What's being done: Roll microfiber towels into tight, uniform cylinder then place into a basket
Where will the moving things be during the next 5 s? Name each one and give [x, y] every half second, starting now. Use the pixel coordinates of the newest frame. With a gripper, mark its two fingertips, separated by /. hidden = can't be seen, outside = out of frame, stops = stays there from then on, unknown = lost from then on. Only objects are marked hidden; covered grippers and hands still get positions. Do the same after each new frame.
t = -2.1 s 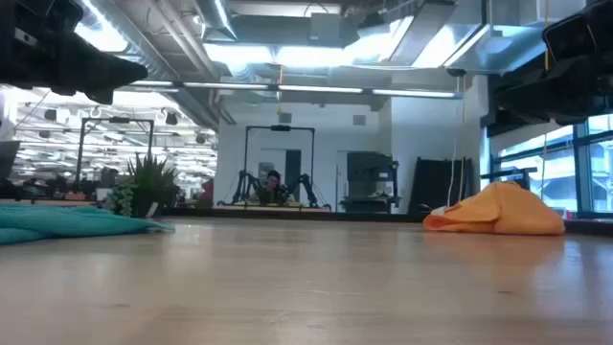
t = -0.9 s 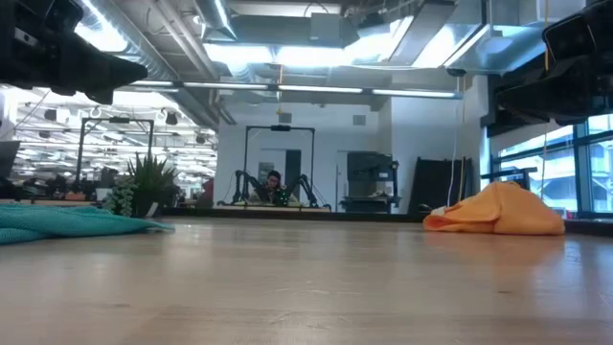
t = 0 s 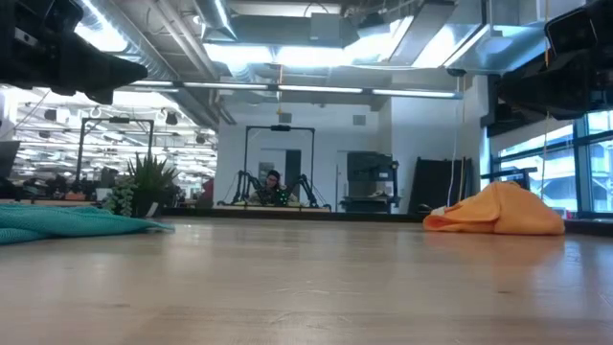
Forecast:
robot's left gripper: [146, 70]/[145, 70] [146, 71]/[145, 70] [146, 70]/[145, 70] [143, 56]/[142, 54] [143, 20]/[143, 19] [152, 0]/[151, 0] [111, 60]/[111, 60] outside outside outside outside
robot's right gripper: [499, 89]/[498, 89] [500, 90]/[499, 90] [485, 95]/[484, 95] [482, 87]/[482, 87] [476, 87]/[475, 87] [475, 84]/[475, 84] [486, 74]/[486, 74] [486, 68]/[486, 68] [486, 64]/[486, 64] stops

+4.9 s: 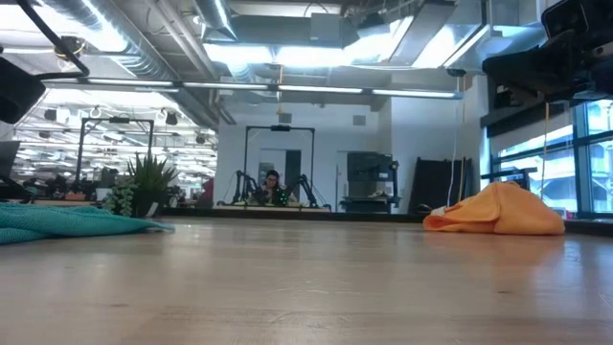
teal microfiber towel: [46, 223] [46, 223] [46, 223] [42, 223] [39, 220] [36, 212] [35, 207] stops
robot's right gripper: [486, 63]/[486, 63] [486, 63]/[486, 63] [486, 63]/[486, 63] [486, 63]/[486, 63] [486, 63]/[486, 63] [469, 39]/[468, 39] [389, 69]/[389, 69] [297, 79]/[297, 79] [261, 88]/[260, 88] [175, 111]/[176, 108] [112, 159]/[118, 153]

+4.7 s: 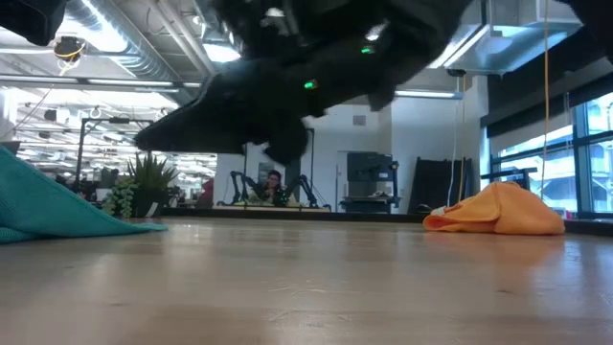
teal microfiber towel: [33, 204] [33, 204] [33, 204] [32, 201] [31, 199] [30, 196] [30, 177] [33, 153] [34, 149] [42, 145] [104, 143]
robot's left gripper: outside outside outside outside outside outside outside outside outside outside [55, 53]/[55, 53]
robot's right gripper: [137, 142]/[141, 137] [97, 171]/[102, 164] [109, 214]/[114, 205] [108, 204]/[111, 195] [104, 201]/[106, 193] [105, 208]/[109, 199] [103, 214]/[106, 206] [105, 216]/[108, 208] [109, 215]/[113, 208] [126, 213]/[126, 213] [196, 134]/[196, 134]

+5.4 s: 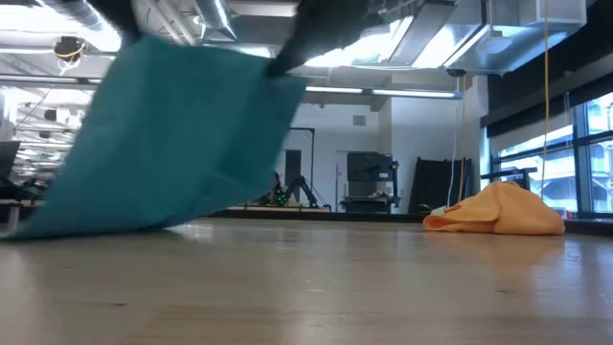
teal microfiber towel: [165, 142] [239, 127] [261, 127] [294, 173] [322, 211] [321, 213] stops
robot's left gripper: [139, 37]/[139, 37] [192, 21]/[192, 21] [215, 35]/[215, 35] [196, 85]/[196, 85] [152, 124]/[152, 124] [180, 127]/[180, 126] [171, 174]/[180, 166] [173, 214]/[183, 207] [185, 215]/[195, 207] [185, 214]/[193, 206] [193, 229]/[201, 223]
robot's right gripper: [277, 68]/[277, 68] [330, 55]/[330, 55] [330, 68]/[330, 68] [352, 119]/[352, 119] [393, 173]/[393, 173] [386, 173]/[386, 173] stops

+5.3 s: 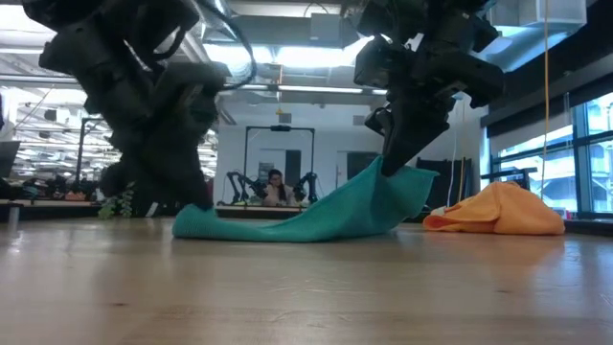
teal microfiber towel: [316, 212] [302, 203] [290, 203] [282, 205] [282, 207] [281, 218] [281, 222] [281, 222] [281, 223] [283, 223] [275, 225]
robot's left gripper: [208, 206]/[209, 206] [211, 160]/[211, 160] [196, 166]/[196, 166] [195, 167]/[195, 167] [195, 178]/[195, 178] [195, 193]/[195, 193] [196, 201]/[196, 201] [191, 205]/[197, 206] [217, 167]/[223, 167] [205, 214]/[210, 215] [196, 233]/[200, 233]
robot's right gripper: [385, 172]/[384, 173] [372, 158]/[371, 159] [345, 177]/[345, 177] [345, 186]/[345, 186] [341, 194]/[341, 194] [341, 194]/[340, 193] [337, 192]/[336, 191] [335, 191]/[332, 190] [346, 197]/[345, 198] [361, 217]/[359, 218] [357, 219]/[356, 219]

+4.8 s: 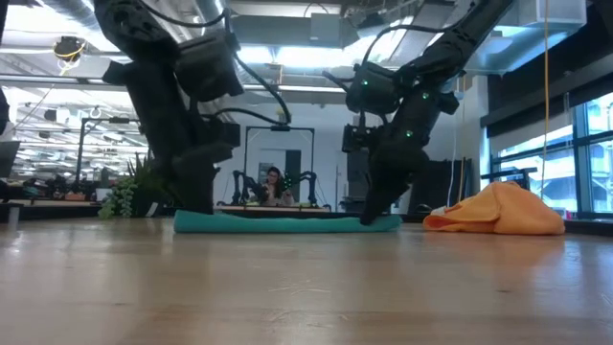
teal microfiber towel: [285, 223] [261, 227] [253, 229] [248, 231] [242, 234] stops
robot's left gripper: [201, 228]/[206, 229] [202, 231]/[206, 228] [214, 198]/[217, 197] [192, 229]/[195, 229] [187, 228]/[192, 225] [207, 204]/[212, 200] [194, 144]/[195, 138] [176, 136]/[176, 128] stops
robot's right gripper: [362, 222]/[360, 221] [344, 211]/[346, 209] [345, 199]/[345, 203] [345, 210]/[344, 213] [332, 230]/[330, 230] [324, 198]/[323, 198] [348, 165]/[331, 161] [357, 153]/[332, 147] [337, 177]/[316, 167] [334, 175]/[309, 162] [317, 235]/[282, 206]

